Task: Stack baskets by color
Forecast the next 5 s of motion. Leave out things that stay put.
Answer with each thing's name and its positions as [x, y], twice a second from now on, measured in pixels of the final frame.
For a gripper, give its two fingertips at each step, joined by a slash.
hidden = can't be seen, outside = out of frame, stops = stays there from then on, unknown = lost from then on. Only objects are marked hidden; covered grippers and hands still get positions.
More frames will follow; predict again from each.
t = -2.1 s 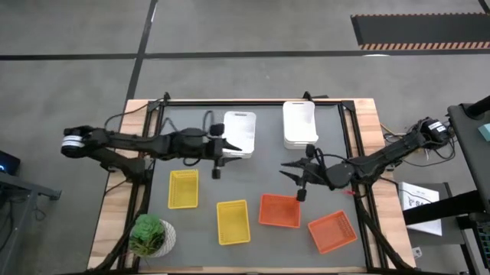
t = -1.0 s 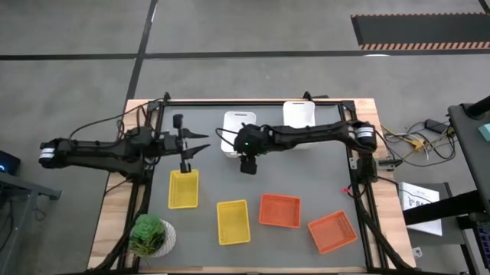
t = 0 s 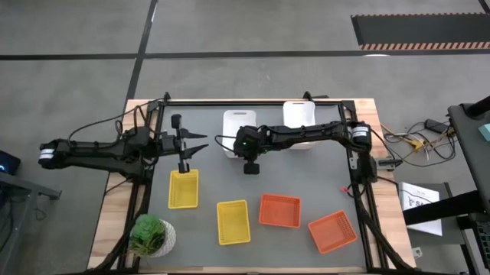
white basket: [239, 134] [256, 123] [279, 115] [300, 115] [302, 117] [300, 119] stops
robot's right gripper: [240, 153]/[240, 153] [255, 145]/[255, 145] [283, 137]/[283, 137] [302, 134]/[302, 134] [302, 136]/[302, 136] [301, 137]/[301, 137] [301, 137]/[301, 137] [300, 138]/[301, 135] [298, 134]/[299, 128] [288, 132]/[288, 130] [276, 138]/[276, 138]

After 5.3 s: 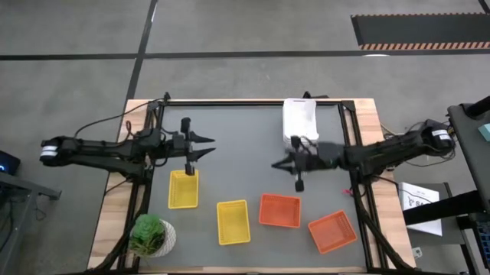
robot's left gripper: [214, 140]/[215, 147] [226, 155]/[226, 161] [232, 158]/[232, 164] [232, 158]/[232, 164] [233, 161]/[233, 166] [237, 163]/[237, 168] [236, 163]/[237, 168] [217, 189]/[219, 194] [190, 189]/[194, 192] [188, 196]/[192, 200] [186, 206]/[187, 211]
robot's right gripper: [271, 164]/[271, 163] [275, 173]/[275, 173] stops

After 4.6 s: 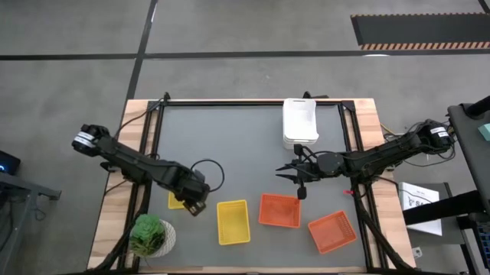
yellow basket: [184, 189] [184, 189] [184, 189] [187, 189] [194, 192] [210, 204] [226, 215] [230, 216] stops
robot's left gripper: [189, 199]/[192, 203] [184, 207]/[185, 212] [184, 205]/[184, 215] [188, 207]/[187, 209] [195, 208]/[195, 209] [210, 212]/[210, 212] [225, 234]/[225, 234] [232, 237]/[232, 237] [231, 226]/[231, 235] [233, 223]/[232, 233] [235, 229]/[235, 230]
robot's right gripper: [276, 173]/[275, 170] [276, 173]/[275, 170] [276, 173]/[275, 170] [276, 173]/[275, 170] [276, 173]/[275, 171] [276, 174]/[275, 171] [276, 177]/[276, 175] [280, 191]/[279, 188] [281, 194]/[280, 192] stops

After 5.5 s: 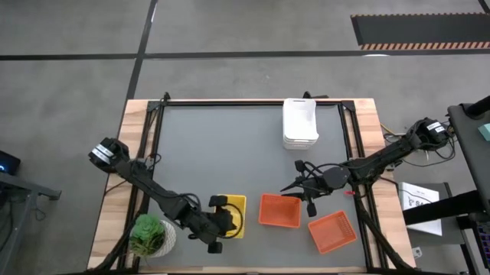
robot's left gripper: [235, 229]/[235, 229] [234, 227]/[234, 227] [231, 232]/[229, 239] [232, 231]/[231, 237] [230, 234]/[230, 234] [233, 229]/[233, 229] [232, 231]/[231, 233] [235, 222]/[233, 231] [243, 212]/[241, 216] [240, 193]/[239, 197] [232, 188]/[231, 192]
robot's right gripper: [281, 194]/[280, 192] [281, 194]/[280, 192] [281, 194]/[280, 192] [281, 194]/[280, 192] [281, 194]/[280, 192] [281, 194]/[280, 192] [281, 194]/[280, 192] [281, 194]/[280, 192] [281, 195]/[280, 192] [282, 194]/[282, 192] [290, 201]/[289, 198]

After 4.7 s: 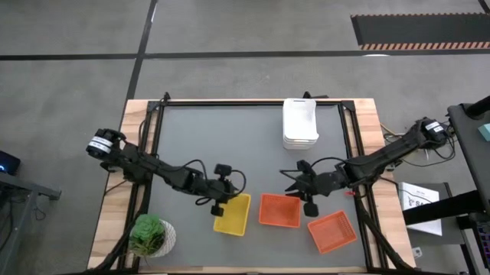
orange basket: [332, 231] [332, 231] [332, 231] [332, 231] [332, 231] [332, 231] [332, 226] [312, 210] [295, 202] [278, 204] [276, 207]
robot's left gripper: [238, 191]/[238, 195] [231, 186]/[231, 190] [235, 179]/[234, 184] [235, 177]/[234, 181] [235, 177]/[235, 181] [236, 176]/[235, 181] [236, 176]/[235, 181] [236, 170]/[236, 175] [223, 165]/[223, 170] stops
robot's right gripper: [285, 195]/[285, 193] [292, 205]/[292, 203] [297, 223]/[297, 220] [322, 249]/[323, 244] [348, 256]/[346, 246] [341, 248]/[341, 246] [335, 245]/[335, 245] [314, 227]/[314, 227] [298, 216]/[298, 216] [281, 215]/[281, 215] [278, 219]/[278, 219]

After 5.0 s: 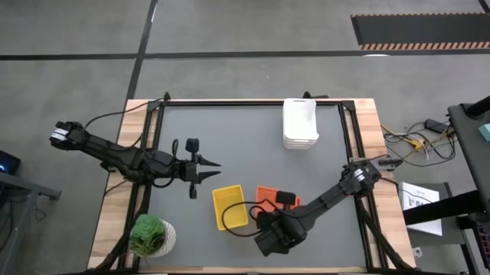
robot's left gripper: [220, 166]/[220, 170] [220, 166]/[220, 170] [220, 166]/[220, 170] [217, 175]/[216, 180] [199, 181]/[198, 185] [188, 168]/[188, 173] [184, 162]/[184, 167] [188, 158]/[188, 162] stops
robot's right gripper: [278, 219]/[278, 219] [281, 219]/[281, 219] [282, 220]/[283, 216] [269, 224]/[268, 219] [254, 201]/[254, 201] [286, 179]/[286, 179] [310, 168]/[310, 168] stops

